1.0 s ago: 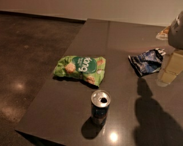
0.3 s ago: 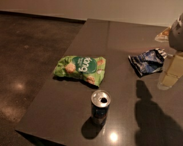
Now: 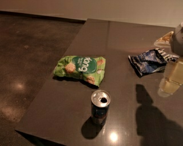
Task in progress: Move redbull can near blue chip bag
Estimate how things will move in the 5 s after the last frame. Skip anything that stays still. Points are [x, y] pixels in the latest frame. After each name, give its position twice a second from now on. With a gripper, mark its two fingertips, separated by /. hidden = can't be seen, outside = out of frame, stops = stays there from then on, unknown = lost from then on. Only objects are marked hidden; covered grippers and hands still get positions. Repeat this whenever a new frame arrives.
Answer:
Red Bull can: [100, 108] [100, 108] [100, 108] [100, 108] [100, 108] [100, 108] [100, 108] [100, 106] [106, 99] [125, 84] [137, 76]
robot gripper: [155, 44]/[162, 94] [147, 54]/[151, 108] [135, 65]/[134, 120] [125, 71]/[122, 129] [115, 78]/[111, 138] [108, 80]/[101, 138] [101, 82]/[91, 135] [95, 89]/[88, 119] [99, 86]/[94, 103] [119, 70]/[114, 84] [132, 62]/[127, 74]

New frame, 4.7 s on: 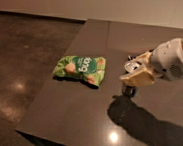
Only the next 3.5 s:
Red Bull can: [132, 79] [140, 74] [149, 69] [156, 64] [158, 62] [161, 62] [161, 63] [160, 66]
robot gripper: [126, 65]/[120, 78] [136, 61]/[130, 71] [146, 56]/[140, 65] [153, 52]/[148, 59] [156, 50]/[151, 56] [159, 51]/[153, 56] [159, 52]/[154, 58] [159, 54]/[154, 60]

